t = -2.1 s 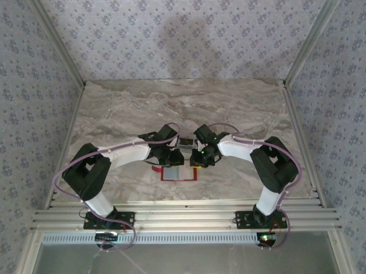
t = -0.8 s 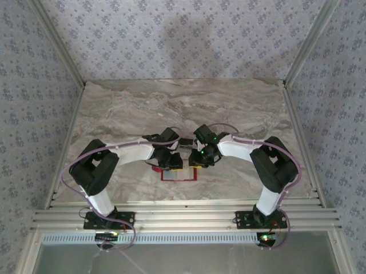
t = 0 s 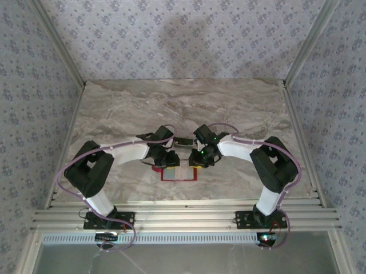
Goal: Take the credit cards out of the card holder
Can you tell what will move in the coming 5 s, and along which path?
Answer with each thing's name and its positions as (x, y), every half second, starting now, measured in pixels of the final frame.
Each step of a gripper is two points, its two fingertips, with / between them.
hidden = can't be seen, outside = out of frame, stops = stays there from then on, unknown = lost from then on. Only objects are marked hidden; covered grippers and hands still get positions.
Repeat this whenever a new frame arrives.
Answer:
pale pink card: (182, 170) (182, 170) (182, 170) (182, 170) (175, 169) (169, 164) (169, 157) (173, 147) (178, 133) (182, 131) (184, 133)
robot's left gripper: (173, 167)/(178, 166) (176, 167)/(180, 166) (176, 168)/(180, 166) (177, 167)/(179, 167) (170, 166)/(171, 165) (168, 158)/(168, 158) (171, 154)/(171, 154) (176, 143)/(176, 144) (180, 126)/(180, 126) (183, 128)/(183, 128) (186, 130)/(186, 130)
robot's right gripper: (191, 165)/(195, 166) (191, 165)/(195, 166) (191, 165)/(195, 166) (191, 165)/(195, 166) (191, 165)/(195, 166) (191, 166)/(196, 166) (198, 163)/(203, 164) (206, 160)/(211, 161) (208, 161)/(213, 162) (210, 163)/(215, 164) (211, 163)/(216, 164)

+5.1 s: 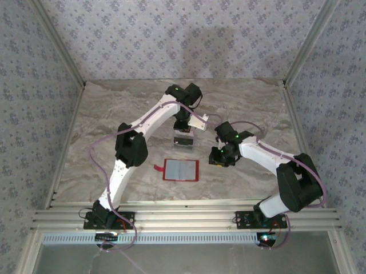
robot's left gripper: (186, 131)/(186, 131) (187, 126)/(186, 130) (189, 119)/(189, 124) (177, 127)/(180, 130) (168, 133)/(172, 134) (169, 134)/(173, 133) (174, 151)/(178, 150) (190, 166)/(192, 165) (192, 169)/(194, 169) (190, 172)/(191, 172) (182, 172)/(187, 171)
robot's right gripper: (212, 163)/(216, 164) (212, 163)/(216, 164) (210, 161)/(215, 162) (202, 163)/(205, 163) (198, 165)/(199, 165) stops

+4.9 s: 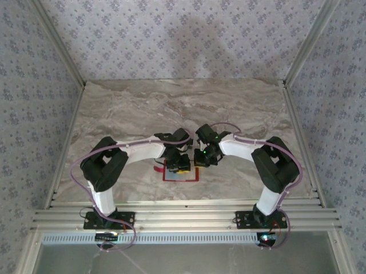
robot's left gripper: (184, 172)/(187, 171) (178, 170)/(186, 171) (172, 168)/(181, 170) (166, 167)/(174, 169) (162, 167)/(169, 168) (180, 166)/(185, 165) (187, 170)/(191, 169) (184, 170)/(188, 168) (181, 170)/(185, 169) (180, 170)/(184, 169) (181, 170)/(182, 169)

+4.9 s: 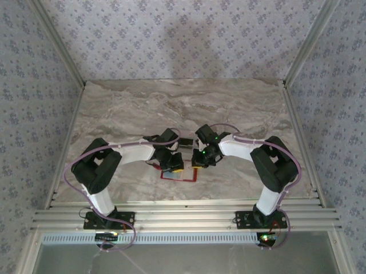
pale pink card: (188, 170) (188, 170) (187, 170) (187, 170) (187, 170) (187, 170) (187, 170) (187, 170) (184, 170) (179, 159) (175, 149)
robot's left gripper: (181, 170)/(182, 170) (182, 169)/(182, 169) (181, 169)/(182, 169) (180, 167)/(180, 166) (181, 169)/(184, 168) (181, 169)/(185, 167) (181, 169)/(184, 167) (183, 169)/(184, 168) (179, 166)/(179, 166) (170, 162)/(170, 162) (170, 147)/(170, 147)
robot's right gripper: (194, 166)/(195, 166) (193, 166)/(197, 166) (194, 167)/(195, 167) (194, 167)/(194, 167) (194, 167)/(194, 167) (194, 167)/(194, 167) (194, 167)/(194, 167) (195, 167)/(195, 167) (195, 167)/(195, 167) (196, 167)/(198, 167) (201, 161)/(206, 162)

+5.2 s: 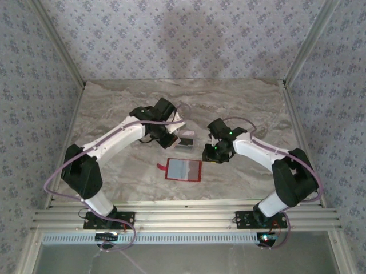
pale pink card: (173, 144) (175, 136) (177, 131) (183, 132) stops
robot's left gripper: (171, 142)/(171, 143) (177, 133)/(177, 133) (181, 128)/(181, 128) (184, 128)/(184, 128) (184, 131)/(184, 132) (186, 123)/(185, 129) (172, 113)/(176, 132) (119, 121)/(138, 128) (105, 123)/(124, 124) (106, 127)/(125, 127) (107, 132)/(126, 131)
robot's right gripper: (205, 160)/(210, 161) (207, 162)/(211, 162) (209, 163)/(213, 164) (210, 163)/(215, 164) (212, 165)/(217, 166) (212, 164)/(217, 165) (216, 150)/(235, 153) (234, 132)/(255, 131) (244, 132)/(263, 132) (243, 129)/(263, 129) (243, 129)/(263, 129)

